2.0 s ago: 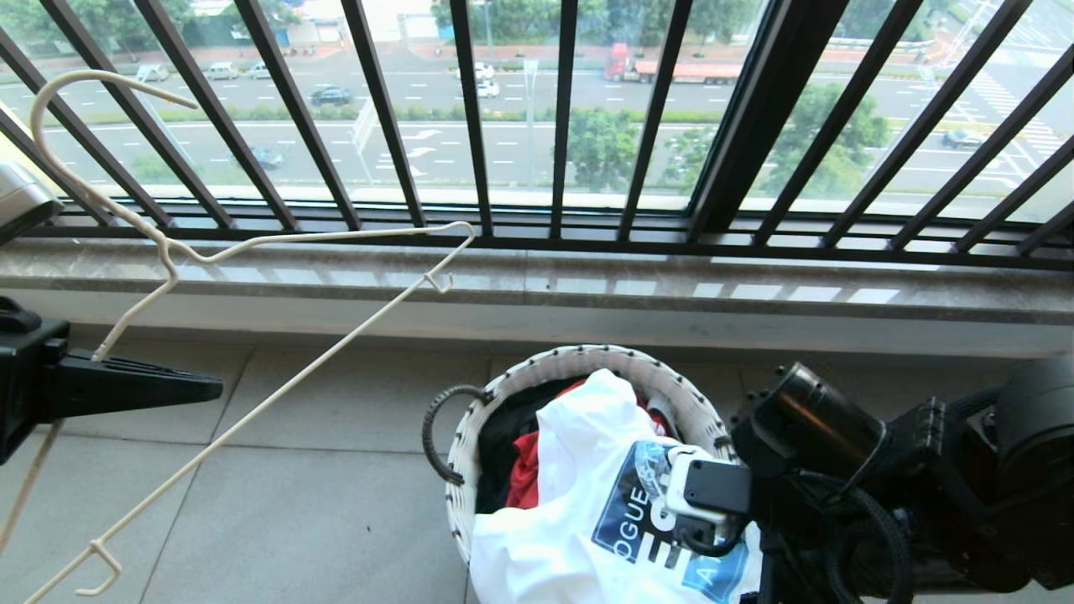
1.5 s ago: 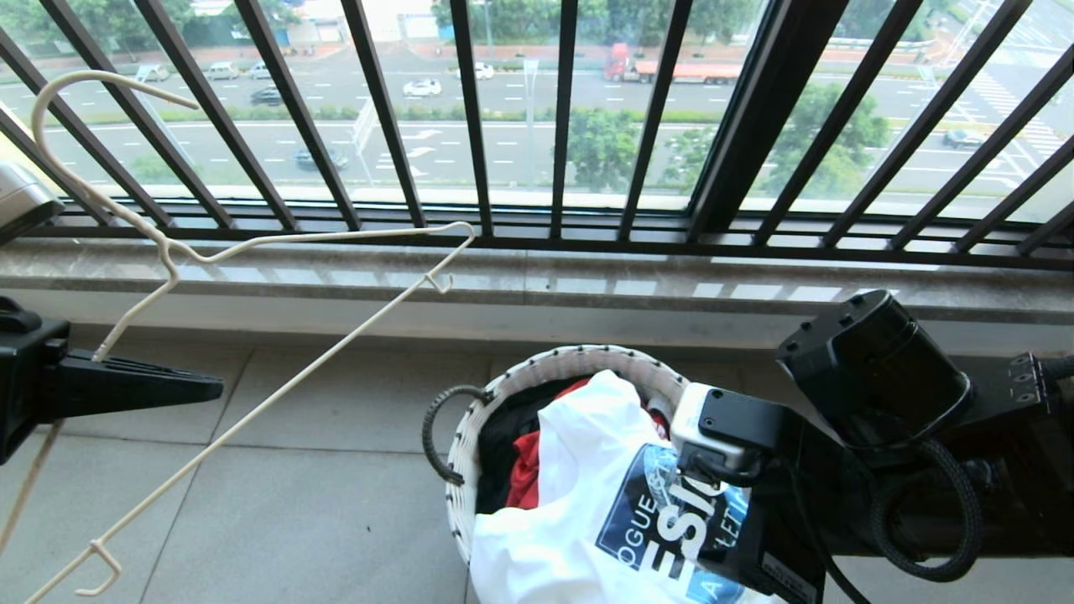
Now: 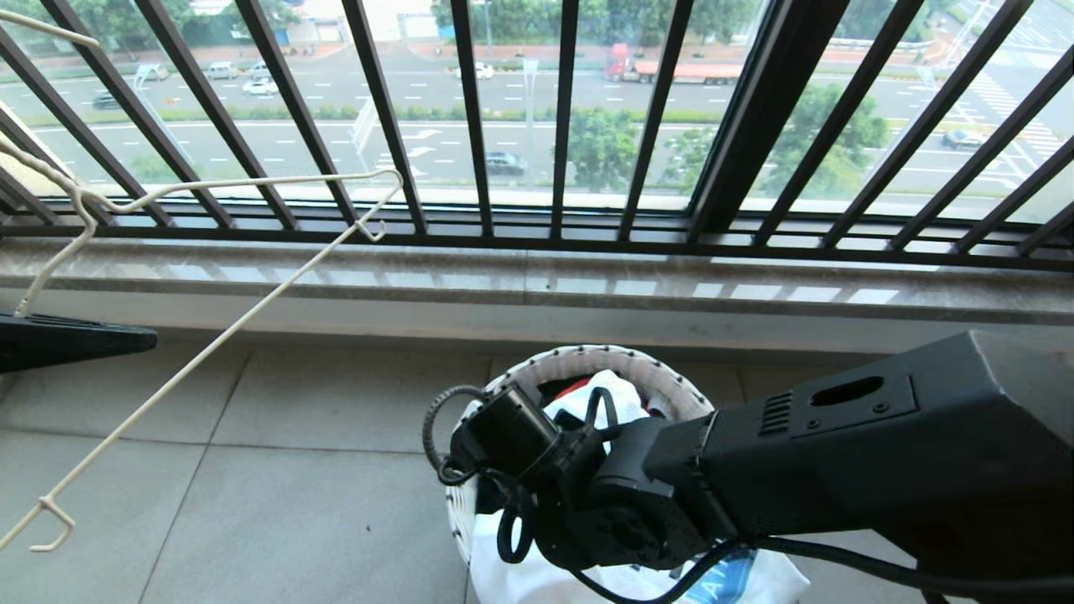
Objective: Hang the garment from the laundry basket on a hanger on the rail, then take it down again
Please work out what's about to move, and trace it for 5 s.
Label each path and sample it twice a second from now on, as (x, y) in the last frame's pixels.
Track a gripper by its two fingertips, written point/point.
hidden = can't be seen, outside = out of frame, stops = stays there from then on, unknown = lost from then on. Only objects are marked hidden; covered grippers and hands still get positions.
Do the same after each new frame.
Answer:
cream wire hanger: (123, 290) (107, 280) (104, 279) stops
robot's left gripper: (148, 334)/(150, 335) (129, 326)/(131, 327) (124, 324)/(125, 326) stops
robot's right gripper: (545, 459)/(555, 440) (525, 467)/(551, 416) (539, 441)/(573, 383) (557, 411)/(597, 353) (566, 388)/(611, 328) (545, 376)/(596, 320) (546, 399)/(592, 342) (551, 408)/(595, 351) (571, 401)/(616, 341) (589, 393)/(636, 333) (584, 398)/(629, 339)

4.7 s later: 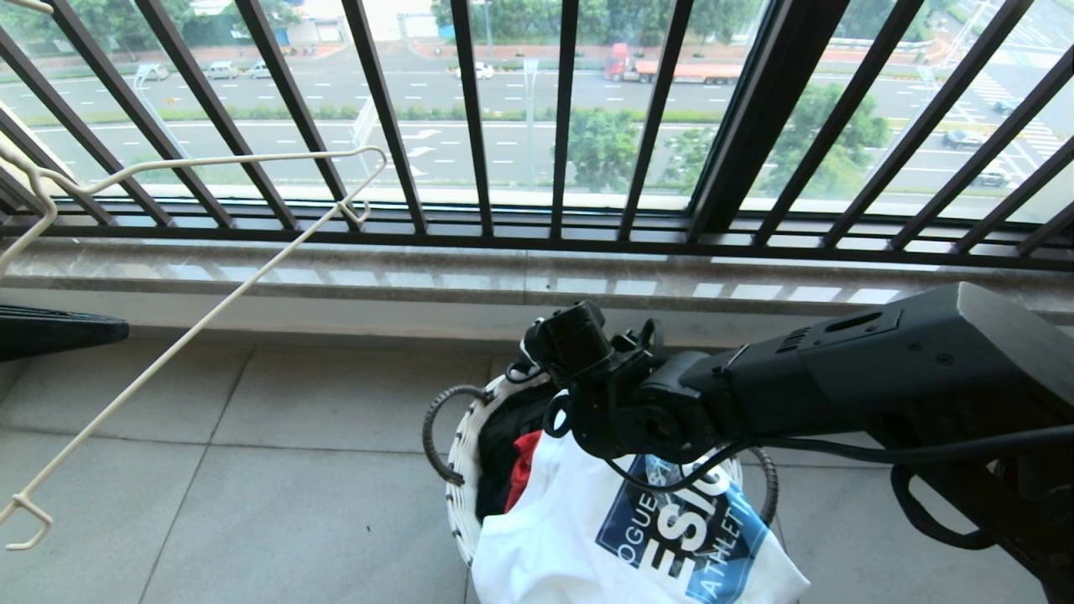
white T-shirt with blue print: (621, 522) (621, 522) (621, 522) (621, 522) (621, 522) (621, 522) (621, 522) (622, 519) (625, 512) (630, 500) (634, 492)
robot's right gripper: (587, 395)/(633, 335) (577, 397)/(623, 337) (575, 399)/(620, 340) (567, 401)/(612, 342) (559, 406)/(602, 347) (568, 401)/(611, 344) (574, 390)/(617, 334) (584, 376)/(605, 349) (588, 339)/(589, 338) (583, 304)/(584, 303) (607, 298)/(609, 297)

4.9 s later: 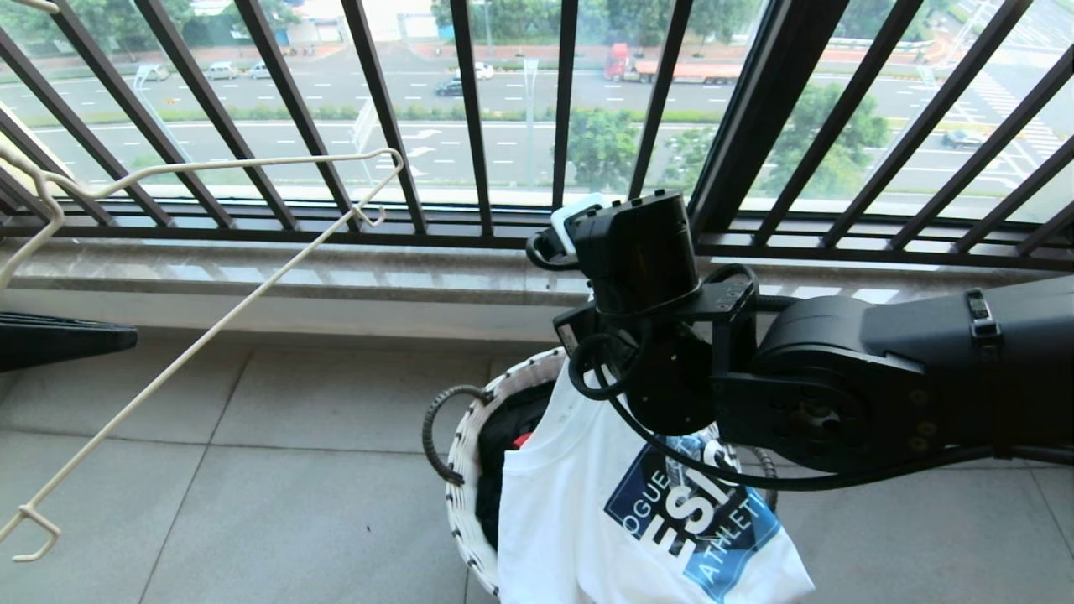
cream wire hanger: (109, 282) (127, 294) (145, 306) (159, 317) (159, 323) (162, 329) (167, 333) (171, 335) (218, 369) (294, 442) (302, 456)
white T-shirt with blue print: (634, 492) (633, 492) (632, 492) (631, 490) (630, 484) (626, 482) (620, 484) (616, 490) (618, 488) (618, 484) (609, 473)
robot's left gripper: (127, 330)/(129, 332) (162, 347)/(163, 349) (178, 352)/(178, 355) (177, 360)/(177, 362) (177, 367)/(177, 369) (180, 374)/(180, 377) (183, 376)/(183, 379) (189, 379)/(190, 383) (235, 405)/(235, 409) (290, 457)/(291, 461) (294, 473)/(295, 478)
robot's right gripper: (606, 298)/(607, 297) (604, 302)/(606, 301) (603, 307)/(605, 306) (598, 309)/(600, 308) (594, 311)/(595, 310) (598, 309)/(599, 308) (600, 308)/(602, 307) (601, 307)/(603, 307) (612, 293)/(614, 292) (614, 272)/(616, 272) (604, 249)/(606, 249)

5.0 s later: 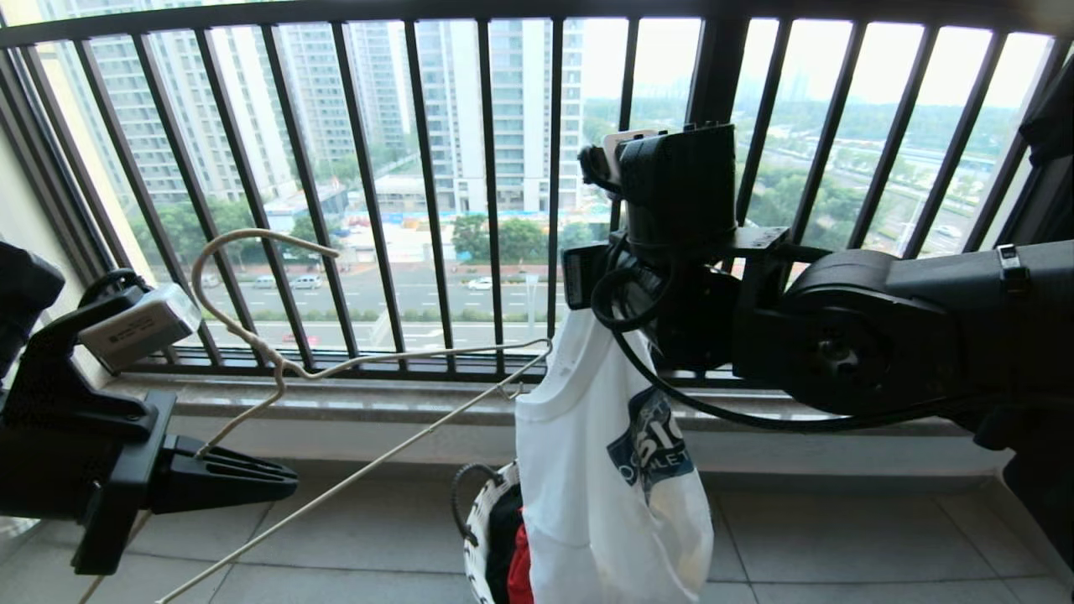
cream wire hanger: (302, 456) (288, 447) (285, 441) (292, 439) (296, 433) (290, 412) (284, 391) (301, 392) (336, 389) (367, 377) (406, 394)
white T-shirt with blue print: (609, 473) (598, 467) (590, 469) (585, 478) (581, 485) (582, 482) (583, 480) (583, 479) (581, 476) (579, 464) (575, 467)
robot's left gripper: (294, 473)/(295, 478) (276, 468)/(277, 474) (279, 467)/(279, 473) (283, 466)/(284, 472) (293, 448)/(294, 453) (292, 431)/(294, 435) (280, 397)/(283, 400) (295, 405)/(298, 409) (332, 407)/(336, 409) (348, 378)/(353, 380) (392, 399)/(397, 401)
robot's right gripper: (604, 249)/(606, 249) (583, 252)/(585, 253) (573, 248)/(575, 249) (550, 275)/(551, 276) (535, 293)/(537, 294) (539, 285)/(540, 285) (549, 275)/(551, 276) (547, 277)/(549, 278) (543, 275)/(545, 275) (549, 255)/(551, 256) (527, 273)/(528, 274)

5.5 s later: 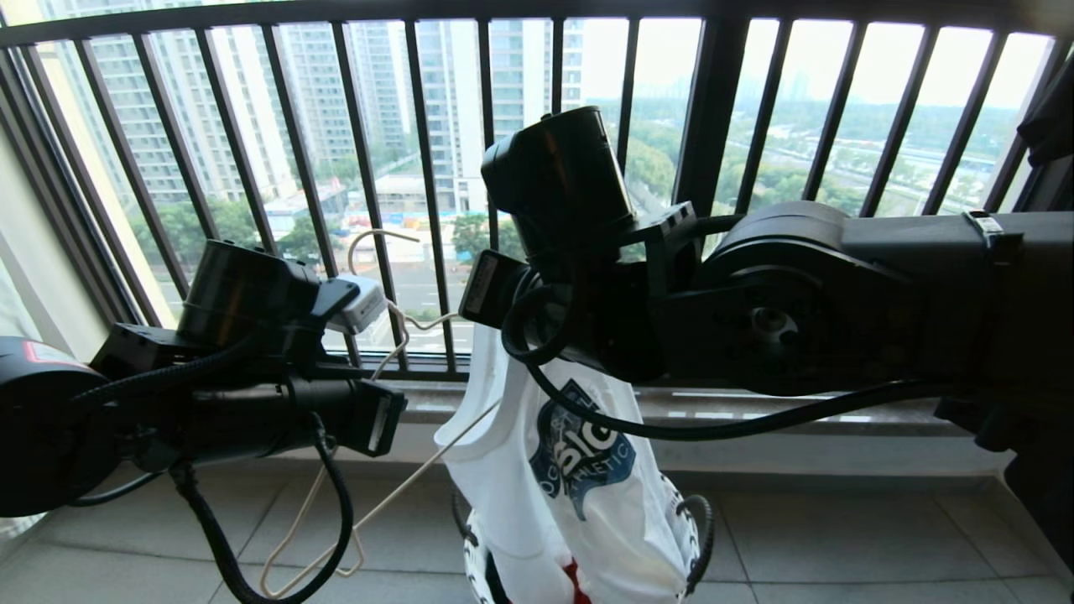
cream wire hanger: (420, 398) (426, 387) (436, 391) (456, 394) (468, 391) (489, 383) (493, 369) (487, 355) (477, 351) (486, 382) (490, 434)
white T-shirt with blue print: (562, 471) (548, 471) (539, 476) (542, 481) (540, 473) (543, 467) (548, 457) (546, 449) (539, 435) (537, 449) (539, 483)
robot's left gripper: (402, 398)/(407, 400) (411, 386)/(416, 388) (422, 390)/(427, 391) (446, 388)/(452, 389) (462, 387)/(468, 388) (480, 379)/(486, 381) (489, 379)/(494, 380) (488, 357)/(494, 358) (476, 348)/(481, 349) (480, 386)/(485, 388) (471, 433)/(475, 435)
robot's right gripper: (504, 298)/(506, 298) (479, 324)/(481, 324) (451, 358)/(453, 359) (447, 368)/(449, 368) (473, 350)/(475, 350) (488, 339)/(490, 340) (484, 348)/(486, 348) (455, 345)/(516, 348) (532, 283)/(582, 286) (632, 275)/(634, 275) (666, 340)/(668, 339)

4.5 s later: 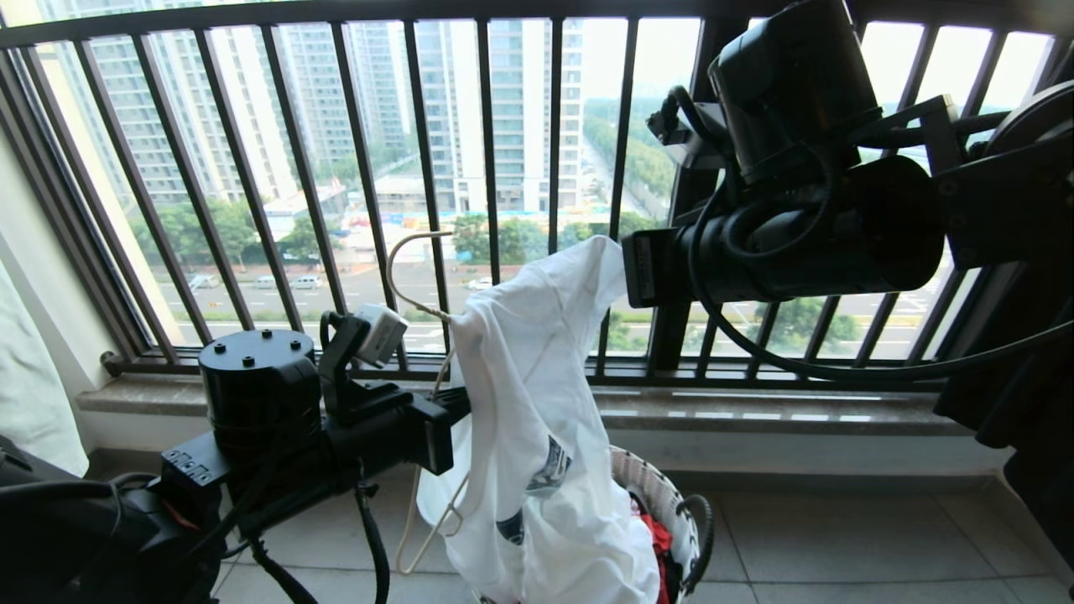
cream wire hanger: (487, 384) (490, 438) (497, 466) (511, 501) (512, 510) (510, 504) (507, 496) (510, 492) (516, 487) (522, 482) (530, 471)
white T-shirt with blue print: (537, 450) (539, 486) (543, 504) (555, 527) (557, 532) (559, 527) (560, 522) (563, 520) (577, 523) (584, 519) (592, 508)
robot's left gripper: (480, 389)/(485, 391) (471, 439)/(474, 441) (473, 478)/(476, 482) (484, 504)/(487, 508) (481, 525)/(484, 530) (480, 520)/(483, 525) (479, 519)/(481, 525) (477, 513)/(480, 519) (475, 504)/(478, 510) (475, 501)/(480, 512) (454, 454)/(484, 507)
robot's right gripper: (636, 277)/(638, 277) (667, 344)/(668, 343) (665, 397)/(666, 396) (615, 392)/(636, 358) (593, 419)/(604, 341) (588, 446)/(584, 351) (557, 449)/(552, 359) (548, 446)/(545, 383) (545, 437)/(543, 414) (545, 434)/(543, 411) (551, 419)/(551, 414)

